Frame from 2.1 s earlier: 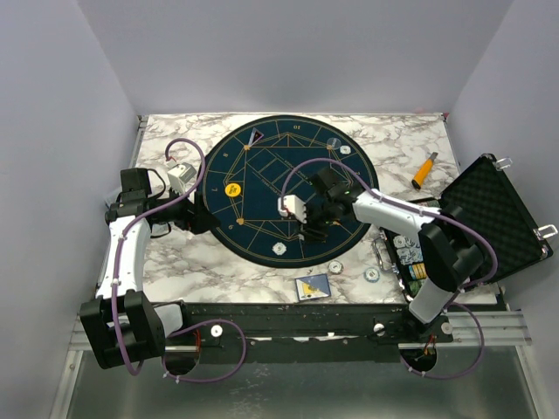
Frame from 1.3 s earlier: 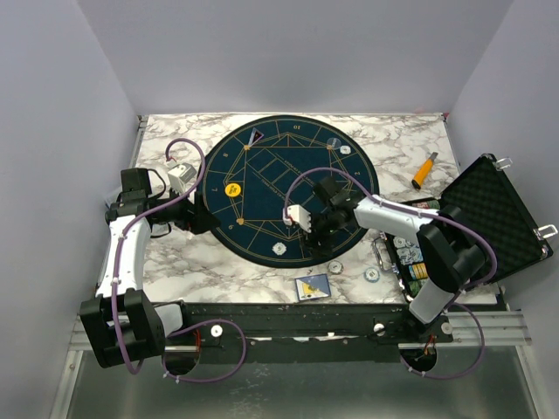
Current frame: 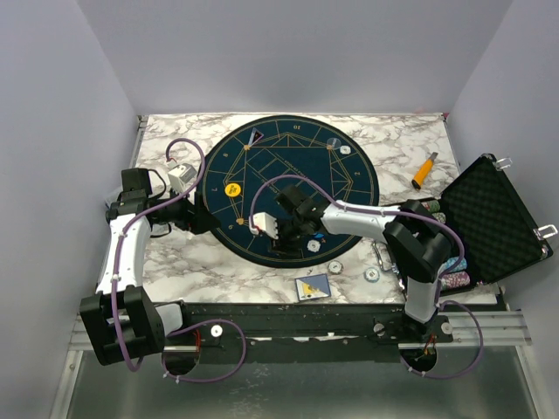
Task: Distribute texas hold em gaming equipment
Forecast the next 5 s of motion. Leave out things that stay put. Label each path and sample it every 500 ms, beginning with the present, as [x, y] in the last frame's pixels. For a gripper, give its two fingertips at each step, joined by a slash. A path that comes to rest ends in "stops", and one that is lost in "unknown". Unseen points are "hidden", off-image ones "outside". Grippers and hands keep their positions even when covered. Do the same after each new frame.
white poker chip: hidden [276, 247] [265, 237] [243, 220] hidden hidden [220, 199] stops
left gripper: [220, 224]/[201, 196] [220, 224]/[200, 195] [218, 224]/[196, 193] [214, 221]/[189, 190] [206, 217]/[180, 187] [203, 216]/[175, 186] [204, 216]/[174, 188] [218, 225]/[194, 193] [236, 229]/[221, 196] stops
right gripper: [281, 255]/[274, 244] [280, 253]/[274, 242] [269, 243]/[263, 232] [244, 222]/[237, 213] [227, 207]/[221, 198] [224, 208]/[215, 195] [260, 198]/[246, 184] [340, 234]/[323, 217] [354, 266]/[335, 250] [344, 278]/[323, 261] [343, 276]/[322, 260]

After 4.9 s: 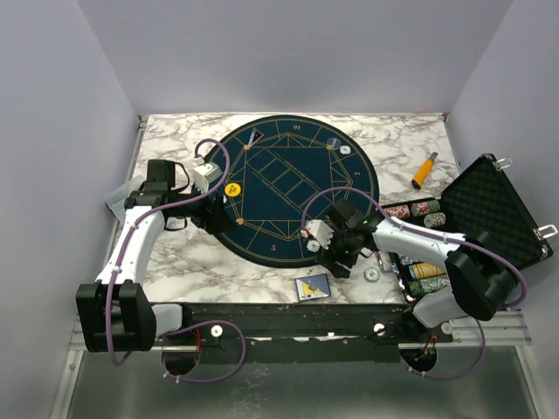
right gripper: [343, 277]/[321, 260] [341, 273]/[327, 261] [342, 271]/[329, 262] [342, 271]/[329, 261] [343, 267]/[330, 257] [346, 229]/[336, 221] [352, 163]/[343, 157] [352, 165]/[342, 158] [357, 163]/[348, 157] [359, 163]/[345, 155] [365, 163]/[349, 152]

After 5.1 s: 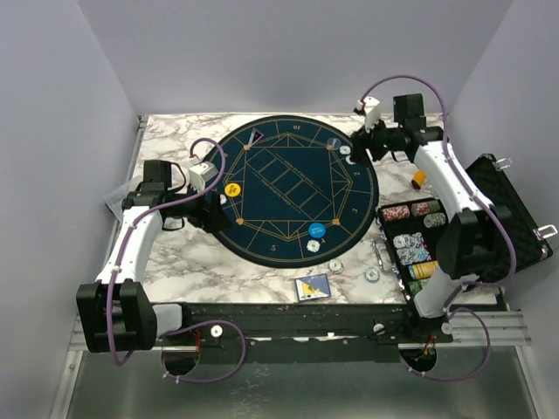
left gripper: [232, 225]/[217, 193] [232, 225]/[217, 193] [232, 225]/[217, 193] [232, 225]/[217, 193] [232, 225]/[217, 193] [232, 225]/[217, 193] [230, 224]/[213, 192] [227, 222]/[207, 190] stops
right gripper: [367, 163]/[351, 152] [356, 248]/[338, 233] [346, 275]/[324, 261] [344, 278]/[321, 264] [341, 274]/[327, 264] [338, 264]/[324, 254] [332, 256]/[319, 246] [325, 249]/[313, 239] [326, 245]/[314, 234] [333, 246]/[321, 236] [334, 246]/[321, 236]

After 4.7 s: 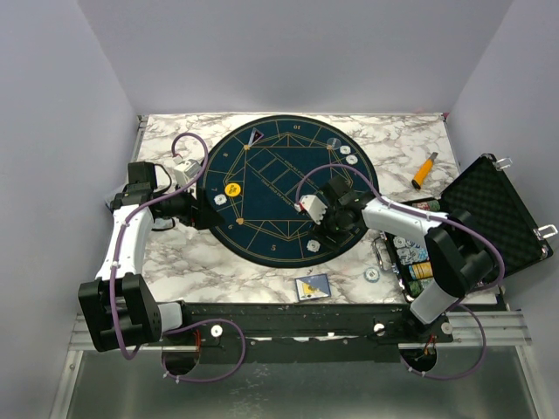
left gripper: [224, 221]/[203, 189] [224, 221]/[203, 189] [224, 221]/[203, 189] [224, 221]/[203, 189] [224, 221]/[203, 189] [224, 221]/[203, 189] [224, 221]/[203, 189] [219, 217]/[194, 185] [202, 210]/[173, 179] [191, 208]/[154, 179] [191, 208]/[154, 179]
right gripper: [334, 247]/[322, 237] [334, 245]/[320, 235] [341, 229]/[327, 219] [347, 213]/[334, 204] [349, 210]/[336, 199] [347, 214]/[335, 202] [347, 213]/[337, 203] [331, 205]/[322, 196] [283, 204]/[273, 195] [235, 214]/[224, 203] [229, 212]/[219, 202]

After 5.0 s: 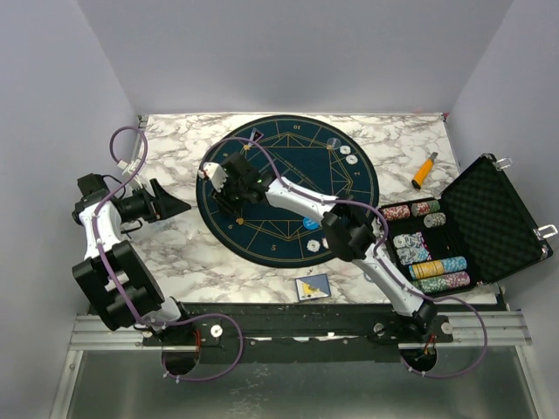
left gripper: [191, 208]/[154, 179] [190, 206]/[151, 178] [189, 206]/[150, 178] [189, 206]/[150, 178] [208, 215]/[180, 184] [220, 222]/[200, 189] stops
right gripper: [229, 212]/[219, 202] [220, 207]/[211, 196] [223, 209]/[211, 194] [228, 212]/[212, 197] [284, 209]/[268, 194] [347, 244]/[329, 227] [367, 267]/[347, 249] [375, 282]/[353, 263] [375, 280]/[361, 268] [375, 278]/[364, 268] [374, 272]/[360, 261]

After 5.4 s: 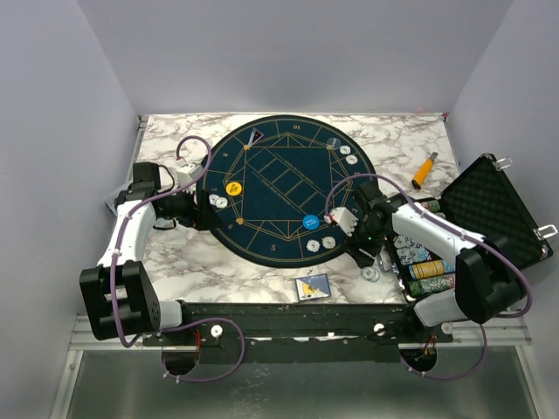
right gripper: [367, 267]/[348, 250] [368, 283]/[346, 266] [369, 285]/[347, 268] [369, 282]/[353, 270] [367, 277]/[355, 267] [354, 240]/[342, 230] [343, 180]/[332, 171] [336, 151]/[326, 141] [331, 146]/[321, 136] [330, 146]/[319, 135] [330, 148]/[317, 134]

